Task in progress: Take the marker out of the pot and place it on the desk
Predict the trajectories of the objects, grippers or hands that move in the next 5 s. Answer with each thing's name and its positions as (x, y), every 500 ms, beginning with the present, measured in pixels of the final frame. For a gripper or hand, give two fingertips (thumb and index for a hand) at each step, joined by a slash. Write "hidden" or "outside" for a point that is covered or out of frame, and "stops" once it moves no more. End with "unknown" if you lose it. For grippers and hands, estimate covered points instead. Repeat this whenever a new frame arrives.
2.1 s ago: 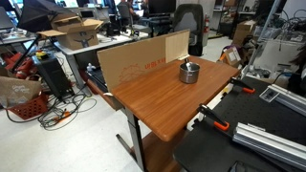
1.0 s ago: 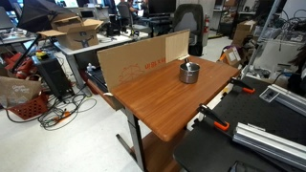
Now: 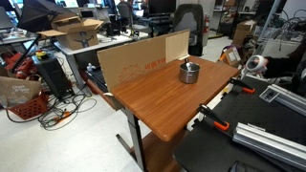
white VR controller: (256, 64) (225, 61) (215, 59) stops
human hand: (257, 61)/(253, 71) (227, 55)/(219, 58) outside outside outside outside outside outside outside outside outside

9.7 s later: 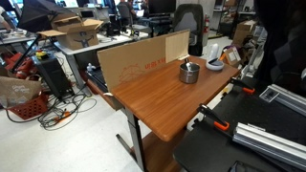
white VR controller: (215, 59) (215, 59) (215, 59) (215, 59) (215, 59) (215, 59) (215, 59) (220, 56) (271, 38) hidden hidden
human hand: outside outside outside outside outside outside (216, 42)/(212, 45) (225, 47)/(215, 49) (272, 41)/(258, 41) outside outside

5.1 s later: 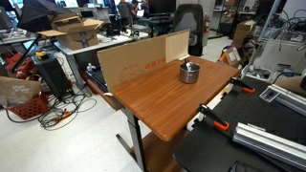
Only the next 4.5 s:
gripper: outside outside outside outside outside (257, 3)/outside (230, 21)/(209, 19) (213, 33)/(193, 34) (202, 48)/(184, 50) (197, 56)/(180, 58)

